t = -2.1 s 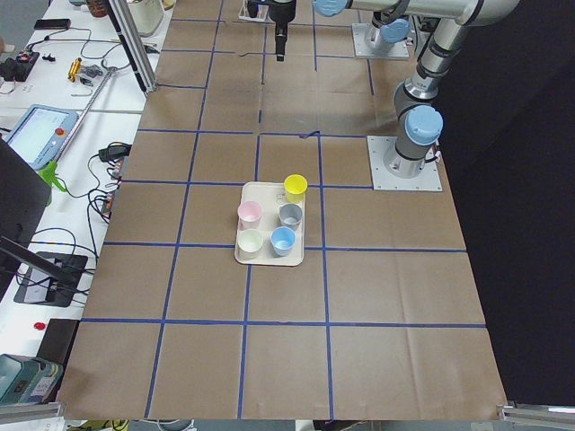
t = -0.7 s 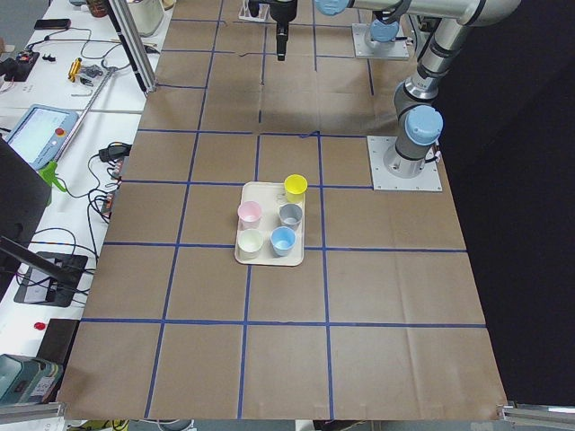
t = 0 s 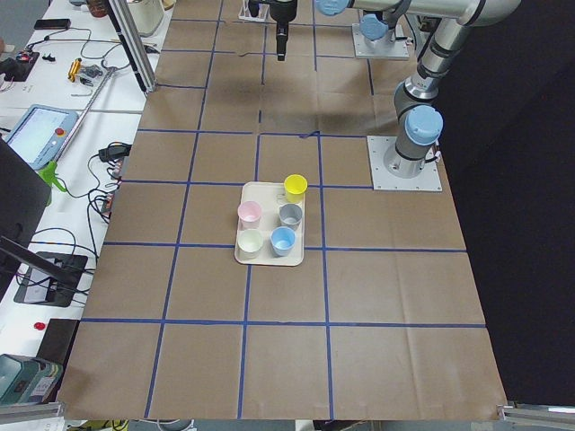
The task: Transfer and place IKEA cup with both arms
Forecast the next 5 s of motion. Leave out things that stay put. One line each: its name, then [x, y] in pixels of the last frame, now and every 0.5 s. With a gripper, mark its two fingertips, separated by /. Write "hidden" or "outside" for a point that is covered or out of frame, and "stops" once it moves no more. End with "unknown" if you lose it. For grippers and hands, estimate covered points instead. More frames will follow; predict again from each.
robot's left gripper: [281, 61]/[283, 42] [281, 61]/[283, 42] [281, 61]/[283, 42] [281, 61]/[283, 42] [281, 61]/[283, 42] [281, 61]/[283, 42] [281, 61]/[283, 42] [283, 63]/[284, 45] [283, 64]/[285, 46] [286, 64]/[288, 45] [293, 65]/[293, 41]

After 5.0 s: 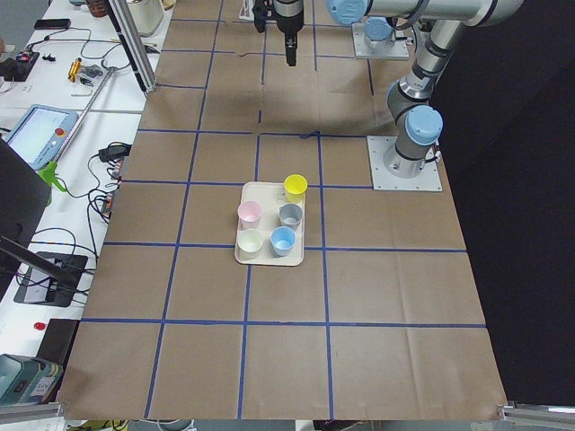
robot's left gripper: [292, 65]/[293, 42] [299, 52]/[299, 24] [293, 44]/[295, 15] [285, 39]/[288, 9] [278, 29]/outside [275, 23]/outside [277, 17]/outside [278, 8]/outside [278, 3]/[278, 2] stops
robot's right gripper: outside outside/[275, 7] [279, 0]/[280, 18] [280, 2]/[282, 20] [280, 2]/[282, 20] [281, 2]/[282, 20] [280, 2]/[282, 20] [281, 2]/[282, 20] outside/[282, 19] outside/[281, 19] outside/[276, 14]

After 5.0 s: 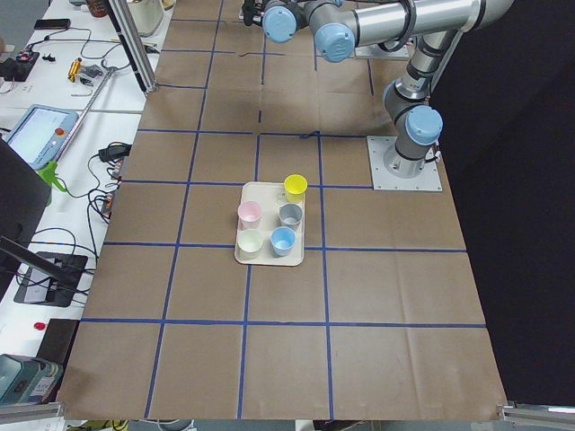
light blue cup: hidden hidden [266, 118] [262, 144] [257, 173] [258, 180] [259, 185] [261, 187] stops
robot's left gripper: [277, 5]/[277, 4] [278, 58]/[278, 57] [268, 104]/[268, 103] [260, 140]/[260, 140] [258, 163]/[258, 163] [261, 174]/[261, 173] [261, 176]/[261, 176] [261, 181]/[262, 172] [258, 181]/[261, 162] [259, 145]/[263, 126] [268, 85]/[269, 68]
robot's right gripper: outside/[276, 14] outside/[268, 3] outside outside outside stops

